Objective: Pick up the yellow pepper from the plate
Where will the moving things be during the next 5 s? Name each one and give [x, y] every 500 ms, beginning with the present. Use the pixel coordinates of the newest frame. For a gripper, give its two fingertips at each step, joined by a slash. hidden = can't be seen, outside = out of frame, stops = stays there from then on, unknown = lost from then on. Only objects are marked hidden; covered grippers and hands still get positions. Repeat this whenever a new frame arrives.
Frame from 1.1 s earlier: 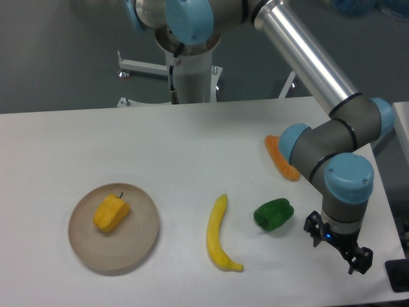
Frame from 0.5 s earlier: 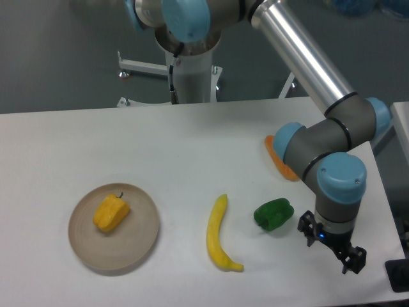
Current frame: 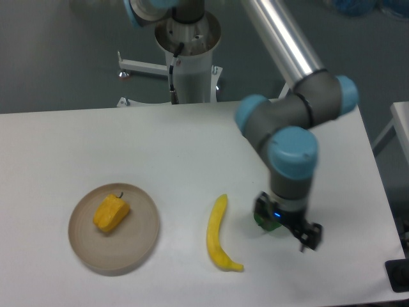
yellow bell pepper: [111, 213] [111, 213] [111, 213] [111, 213] [111, 213] [111, 213] [110, 213] [113, 215] [159, 216] [196, 216] [215, 214]
gripper: [306, 250]/[272, 227] [212, 216]/[178, 201] [155, 209]/[122, 195] [133, 210]/[103, 194] [126, 208]/[98, 192] [128, 208]/[100, 192] [122, 206]/[107, 198] [121, 207]/[107, 198] [169, 211]/[154, 201] [217, 210]/[203, 199] [230, 210]/[215, 199]

